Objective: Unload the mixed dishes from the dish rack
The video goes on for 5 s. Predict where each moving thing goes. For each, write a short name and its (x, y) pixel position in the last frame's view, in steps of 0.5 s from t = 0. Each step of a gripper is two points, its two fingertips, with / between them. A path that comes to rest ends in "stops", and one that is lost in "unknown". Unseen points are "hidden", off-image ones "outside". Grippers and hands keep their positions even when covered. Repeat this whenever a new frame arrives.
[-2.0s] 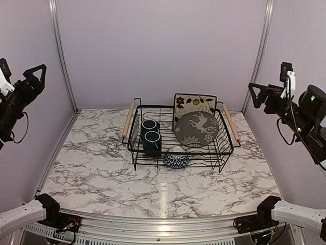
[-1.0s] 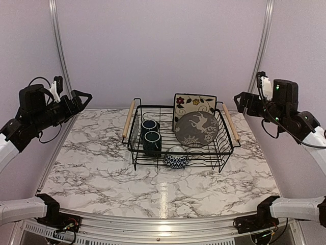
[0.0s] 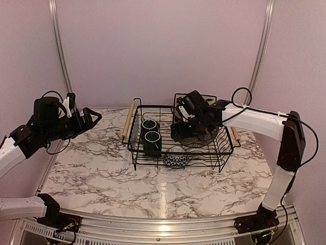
blue and white patterned bowl with red interior: (176, 158) (176, 158) (176, 158) (176, 157) (177, 156) (177, 153) (175, 143) (174, 130) (171, 123) stops
robot's left gripper: (87, 125)/(101, 116) (87, 126)/(101, 117) (87, 127)/(101, 118) (87, 127)/(101, 118) (87, 127)/(101, 118) (87, 127)/(102, 118) (88, 126)/(102, 118) (116, 126)/(128, 117) (149, 128)/(159, 116) (168, 119)/(171, 108) (172, 114)/(172, 110)
robot's right gripper: (172, 137)/(191, 132) (170, 147)/(185, 142) (173, 153)/(184, 148) (174, 152)/(182, 148) (174, 151)/(182, 147) (175, 148)/(183, 144) (175, 138)/(183, 135) (177, 123)/(185, 123) (176, 116)/(182, 118) (174, 116)/(179, 117) (176, 113)/(180, 115)

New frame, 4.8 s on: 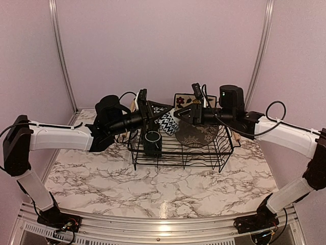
blue and white patterned bowl with red interior: (168, 121) (169, 123) (163, 117) (126, 114) (90, 123) (85, 140) (86, 150) (88, 151) (90, 149) stops
robot's left gripper: (171, 116)/(171, 108) (173, 114)/(173, 113) (173, 114)/(174, 113) (129, 101)/(130, 101) (98, 122)/(100, 122) (93, 143)/(95, 143) (95, 156)/(97, 157) (95, 154)/(98, 155) (93, 152)/(100, 154) (89, 139)/(102, 141) (73, 119)/(92, 116)
robot's right gripper: (175, 114)/(179, 116) (177, 114)/(181, 116) (181, 111)/(192, 114) (196, 109)/(215, 112) (202, 106)/(219, 105) (202, 107)/(218, 105) (201, 109)/(216, 108) (198, 110)/(213, 110) (195, 113)/(210, 112) (182, 124)/(198, 123) (159, 131)/(176, 126)

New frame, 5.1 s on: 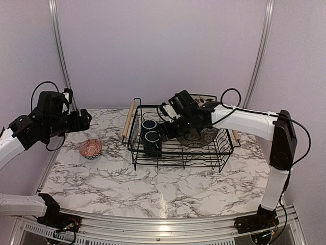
dark green mug: (152, 144) (152, 144) (152, 144) (152, 143) (154, 139) (158, 131) (165, 119) (163, 113) (158, 113) (155, 114) (153, 115)
robot's left gripper: (72, 120)/(91, 117) (74, 122)/(92, 119) (75, 124)/(94, 120) (75, 124)/(94, 120) (76, 124)/(95, 119) (81, 122)/(99, 116) (114, 120)/(123, 110) (144, 122)/(147, 111) (151, 114)/(149, 105) (154, 113)/(154, 109) (155, 111)/(154, 110)
robot's right gripper: (158, 137)/(172, 132) (154, 146)/(167, 141) (155, 152)/(163, 148) (157, 149)/(160, 148) (160, 148)/(162, 147) (164, 136)/(166, 135) (175, 130)/(176, 129) (171, 125)/(171, 125) (166, 125)/(167, 125) (164, 126)/(165, 126) (163, 127)/(165, 127)

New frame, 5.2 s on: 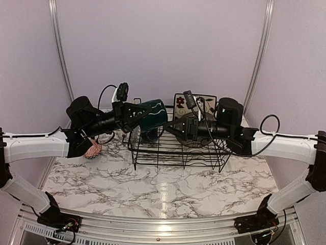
dark green mug: (151, 116) (113, 114) (73, 124) (59, 147) (68, 155) (71, 158) (72, 157) stops
robot's left gripper: (152, 111)/(152, 110) (118, 98)/(119, 98) (73, 122)/(74, 122) (69, 147)/(70, 147) (77, 154)/(78, 153) (78, 157)/(80, 156) (75, 155)/(82, 153) (71, 143)/(82, 139) (66, 129)/(80, 122) stops
robot's right gripper: (164, 126)/(166, 125) (166, 123)/(169, 121) (166, 122)/(170, 120) (166, 123)/(171, 121) (169, 119)/(178, 117) (170, 119)/(179, 117) (170, 119)/(179, 117) (166, 122)/(179, 121) (152, 122)/(170, 117) (143, 127)/(160, 119) (146, 132)/(162, 124)

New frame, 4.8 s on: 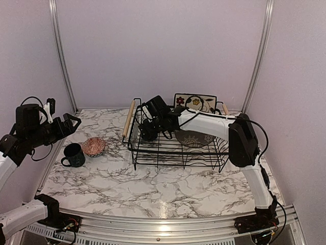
dark blue mug: (149, 130) (149, 130) (149, 130) (152, 129) (158, 120) (166, 118) (166, 113) (162, 116) (160, 114) (158, 113) (157, 115)
robot's left gripper: (66, 129)/(80, 121) (66, 129)/(80, 121) (66, 130)/(80, 121) (68, 131)/(82, 122) (75, 130)/(86, 119) (106, 128)/(111, 115) (146, 124)/(149, 110) (158, 118)/(156, 106) (158, 112)/(156, 106) (157, 109)/(156, 107) (157, 109)/(156, 107)
robot's right gripper: (144, 132)/(160, 123) (145, 132)/(160, 124) (144, 132)/(158, 125) (147, 134)/(161, 127) (152, 120)/(167, 115) (163, 119)/(176, 115) (164, 113)/(173, 111) (162, 117)/(167, 116) (160, 114)/(164, 113) (159, 115)/(162, 114) (159, 116)/(162, 115)

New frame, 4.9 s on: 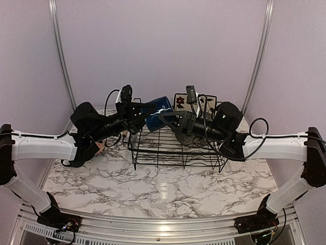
dark blue mug: (158, 114) (150, 120) (123, 131) (96, 150) (86, 163) (88, 166) (89, 168) stops
robot's left gripper: (157, 109)/(157, 107) (153, 114)/(153, 113) (111, 114)/(112, 114) (95, 157)/(96, 157) (94, 164)/(96, 163) (95, 169)/(97, 169) (93, 167)/(101, 167) (90, 164)/(103, 163) (82, 135)/(100, 131) (84, 127)/(104, 125) (88, 118)/(108, 115)
robot's right gripper: (159, 115)/(162, 115) (158, 120)/(164, 117) (166, 111)/(182, 108) (174, 117)/(194, 113) (181, 113)/(201, 109) (191, 113)/(212, 109) (194, 116)/(214, 112) (194, 121)/(213, 115) (197, 122)/(214, 109) (204, 118)/(216, 105) (202, 123)/(209, 112)

